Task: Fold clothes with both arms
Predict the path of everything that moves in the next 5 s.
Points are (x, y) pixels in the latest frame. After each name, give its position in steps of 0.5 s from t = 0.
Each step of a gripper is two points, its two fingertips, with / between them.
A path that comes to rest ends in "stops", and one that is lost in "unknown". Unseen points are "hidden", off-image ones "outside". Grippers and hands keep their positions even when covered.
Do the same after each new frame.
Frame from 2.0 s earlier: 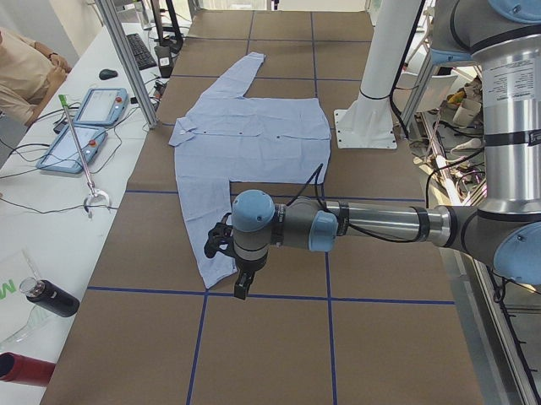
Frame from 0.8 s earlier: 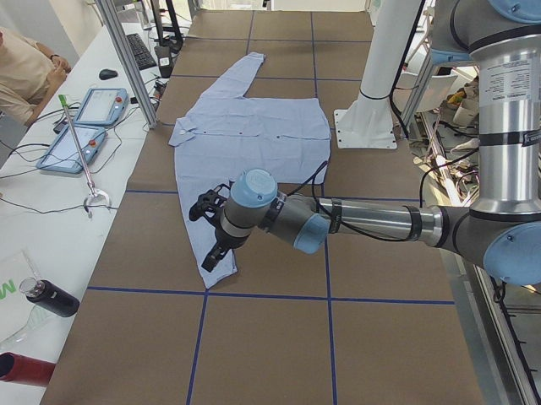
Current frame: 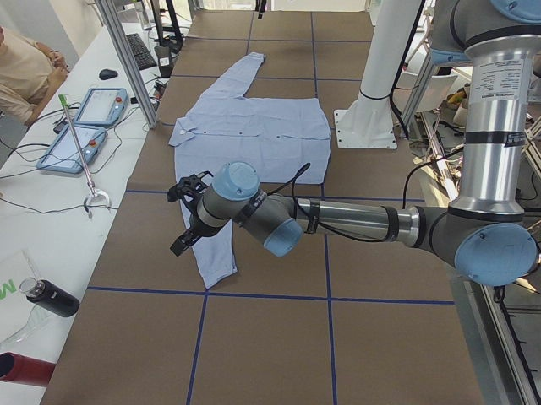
robot's right gripper: (260, 20)/(257, 13) (258, 42)/(258, 36) (262, 51)/(263, 46) (263, 58)/(264, 53) (262, 59)/(263, 54) (262, 59)/(263, 55) (261, 57)/(261, 57) (257, 51)/(257, 51) (238, 64)/(238, 63) (222, 94)/(222, 94) (221, 121)/(222, 121)

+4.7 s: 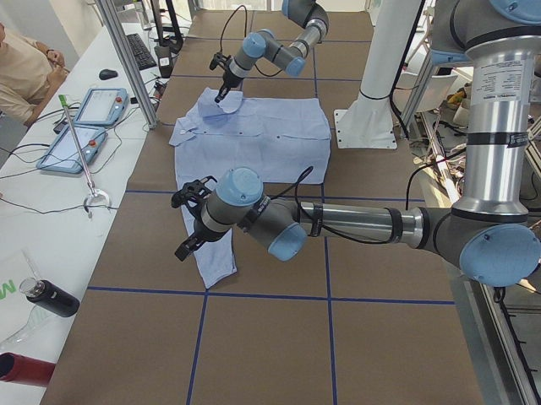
robot's left gripper: (183, 255)/(207, 236) (184, 256)/(208, 236) (186, 255)/(210, 235) (187, 254)/(210, 234) (187, 261)/(211, 242) (197, 266)/(216, 244) (214, 274)/(226, 250) (225, 283)/(235, 259) (229, 280)/(236, 261) (231, 276)/(237, 261) (232, 272)/(235, 265)
robot's right gripper: (217, 103)/(217, 103) (225, 128)/(225, 127) (227, 136)/(228, 130) (213, 123)/(219, 109) (207, 91)/(210, 78) (218, 52)/(217, 42) (238, 29)/(236, 20) (243, 22)/(240, 14) stops

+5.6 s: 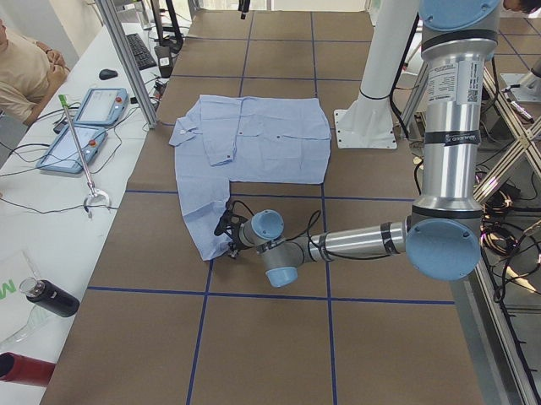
light blue shirt: (242, 154) (245, 149) (248, 145) (250, 142) stops
robot's left gripper: (231, 244)/(232, 244) (216, 192)/(217, 191) (222, 127)/(222, 126) (223, 99)/(223, 98) (225, 95)/(225, 95) (237, 98)/(237, 97) (244, 100)/(247, 90) (248, 109)/(255, 93) (261, 121)/(269, 106) (278, 147)/(284, 129) (304, 165)/(306, 147)
robot's right gripper: (243, 21)/(240, 13) (243, 21)/(241, 13) (244, 21)/(241, 14) (244, 21)/(241, 14) (244, 21)/(241, 14) (244, 21)/(241, 14) (244, 22)/(241, 14) (247, 30)/(246, 23) (263, 47)/(263, 40) (289, 58)/(290, 50) (300, 66)/(302, 58)

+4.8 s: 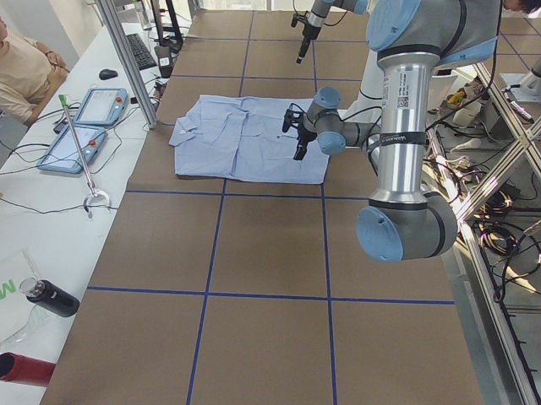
robot's left gripper: (295, 159)/(299, 141) (311, 172)/(312, 156) (316, 183)/(317, 168) (321, 184)/(321, 172) (321, 185)/(321, 174) (321, 184)/(321, 174) (321, 185)/(321, 175) (321, 184)/(321, 176) (320, 178)/(320, 178) (319, 171)/(319, 171) (319, 169)/(319, 169)
robot's right gripper: (298, 64)/(300, 57) (301, 67)/(302, 59) (301, 67)/(303, 59) (301, 67)/(303, 60) (301, 68)/(303, 60) (301, 68)/(303, 60) (301, 68)/(303, 60) (301, 68)/(302, 60) (301, 69)/(303, 61) (305, 78)/(309, 71) (309, 95)/(313, 90)

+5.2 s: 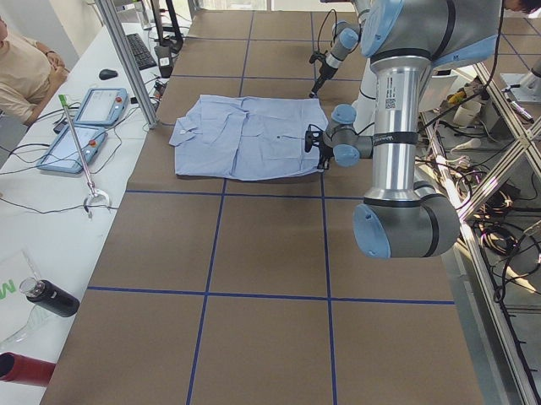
light blue shirt: (251, 138) (251, 138) (251, 138) (251, 137) (250, 136) (251, 135) (257, 134) (263, 134) (267, 134) (263, 136) (258, 138)
robot's left gripper: (319, 168)/(319, 168) (319, 168)/(319, 167) (319, 168)/(319, 167) (319, 167)/(319, 167) (319, 167)/(319, 166) (320, 149)/(320, 148) (336, 103)/(336, 102) (327, 102)/(327, 102) (287, 121)/(287, 121) (261, 132)/(261, 132) (253, 138)/(253, 138)
robot's right gripper: (310, 98)/(314, 92) (311, 101)/(314, 96) (312, 103)/(315, 98) (312, 103)/(315, 99) (313, 101)/(313, 101) (306, 87)/(306, 87) (311, 51)/(311, 51) (306, 46)/(306, 46) (280, 61)/(280, 61) (254, 70)/(254, 70) (239, 83)/(239, 82)

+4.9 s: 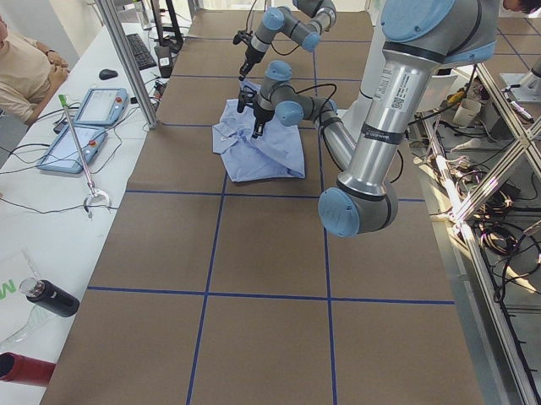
robot's left gripper: (254, 138)/(254, 137) (244, 138)/(244, 138) (238, 132)/(238, 131) (239, 125)/(240, 125) (238, 133)/(238, 133) (229, 155)/(230, 154) (227, 170)/(227, 169) (227, 166)/(231, 157) (246, 166)/(253, 149) (275, 169)/(278, 152) (281, 174)/(282, 162)
robot's right gripper: (241, 81)/(241, 81) (228, 82)/(228, 82) (225, 83)/(225, 83) (225, 74)/(225, 74) (224, 85)/(224, 85) (226, 93)/(226, 93) (227, 94)/(227, 94) (224, 93)/(226, 88) (225, 79)/(228, 69) (228, 76)/(231, 66) (228, 76)/(231, 66)

